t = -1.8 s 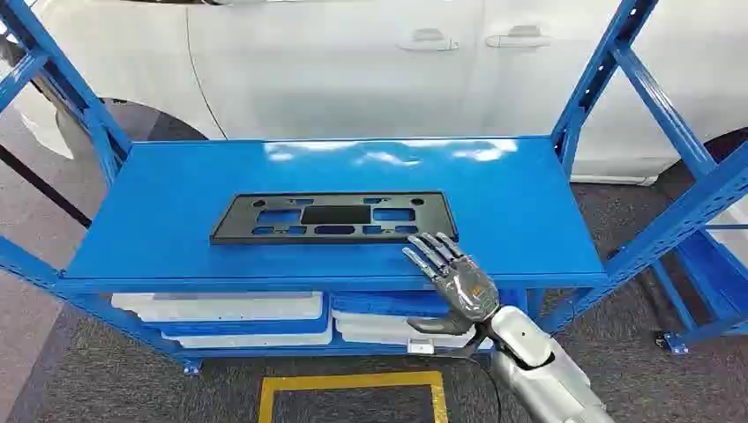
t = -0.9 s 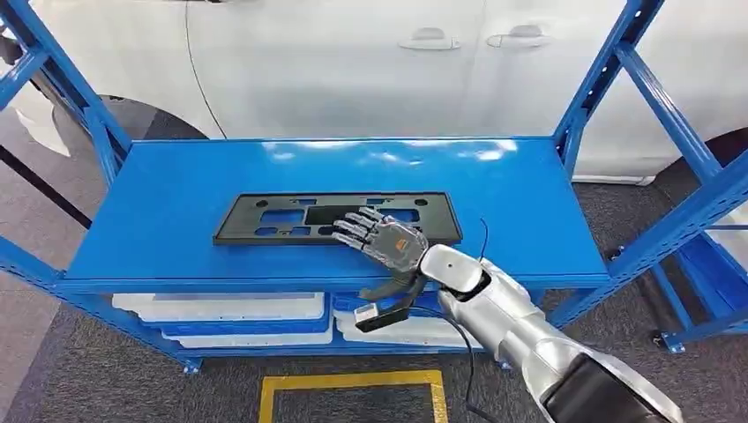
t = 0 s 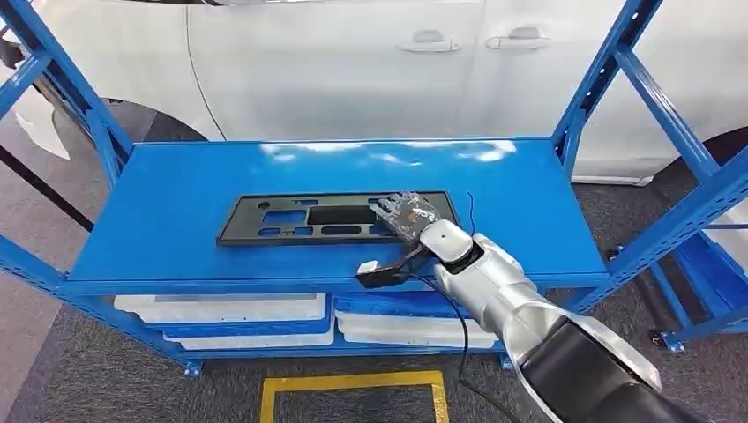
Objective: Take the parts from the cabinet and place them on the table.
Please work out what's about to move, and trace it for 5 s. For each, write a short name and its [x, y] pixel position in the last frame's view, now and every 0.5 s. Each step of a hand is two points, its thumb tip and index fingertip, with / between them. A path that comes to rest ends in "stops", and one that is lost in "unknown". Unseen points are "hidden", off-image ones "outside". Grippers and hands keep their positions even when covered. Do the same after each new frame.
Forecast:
black plastic license plate holder: [340, 217] [345, 227] [392, 47] [443, 92] [494, 137] [537, 171] [543, 161] [549, 155] [558, 160] [578, 167] [601, 171]
right robot hand: [387, 241]/[372, 209] [389, 237]/[370, 211] [413, 99]/[434, 70] [438, 168]/[465, 144] [464, 237]/[497, 217] [485, 290]/[523, 274] [489, 282]/[528, 266] [493, 278]/[533, 264] [499, 286]/[542, 272] [508, 296]/[553, 284] [518, 300]/[563, 291]

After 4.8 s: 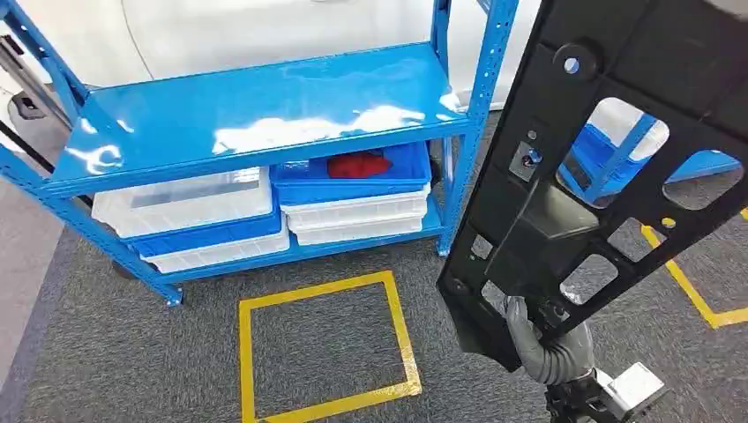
black plastic license plate holder: [596, 167] [609, 177] [623, 187] [622, 186] [617, 182] [618, 183] [612, 179] [594, 181] [565, 181] [552, 167] [566, 162]
right robot hand: [513, 299]/[560, 287] [525, 301]/[567, 296] [538, 302]/[574, 304] [537, 298]/[574, 301] [533, 293]/[573, 296] [529, 295]/[571, 297] [523, 290]/[562, 292] [512, 298]/[549, 300] [493, 305]/[535, 297] [482, 294]/[526, 280] [485, 283]/[525, 279]

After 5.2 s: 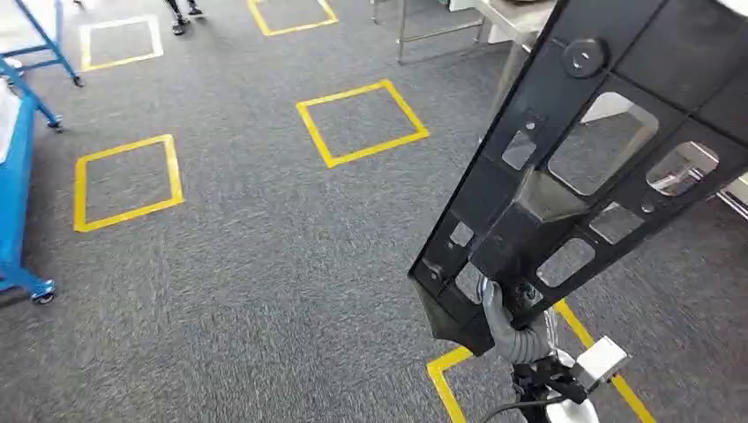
black plastic license plate holder: [575, 164] [598, 178] [604, 181] [582, 170] [581, 172] [596, 184] [611, 199] [615, 197] [615, 189] [597, 181] [576, 171]
right robot hand: [489, 282]/[526, 284] [504, 293]/[543, 298] [508, 297]/[548, 304] [499, 292]/[538, 298] [503, 296]/[543, 299] [512, 303]/[552, 307] [521, 307]/[558, 317] [527, 308]/[565, 321] [530, 308]/[572, 319] [524, 304]/[574, 299] [515, 298]/[565, 286]

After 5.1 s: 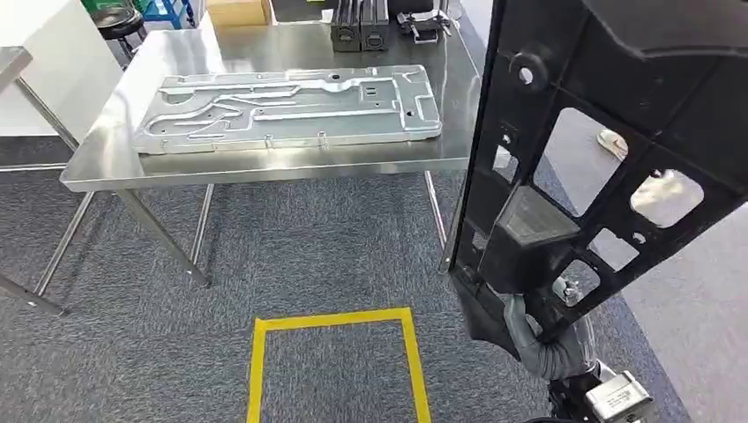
black plastic license plate holder: [573, 169] [570, 181] [567, 178] [300, 127] [268, 175] [295, 213] [303, 219] [329, 199] [332, 174] [327, 154] [320, 134]
right robot hand: [513, 297]/[562, 284] [511, 308]/[557, 294] [511, 301]/[558, 286] [392, 190]/[376, 147] [337, 192]/[302, 150] [363, 208]/[342, 168] [397, 213]/[399, 163] [462, 218]/[475, 165] [606, 362]/[625, 312] outside outside

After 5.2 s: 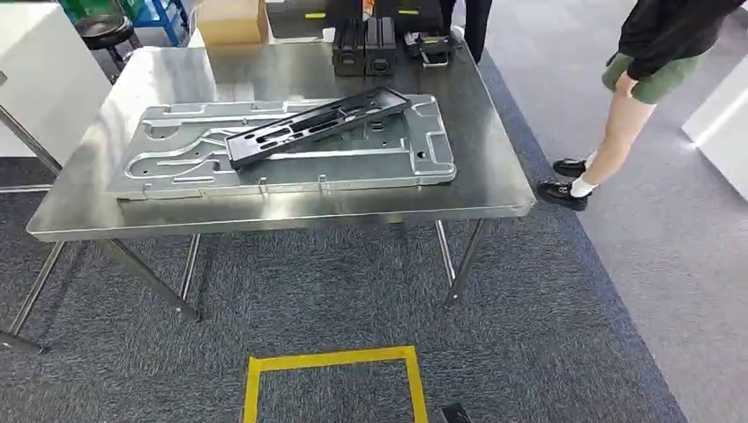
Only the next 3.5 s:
black plastic license plate holder: [318, 126] [295, 89] [291, 64] [295, 43] [294, 32] [299, 28] [292, 28] [300, 25]

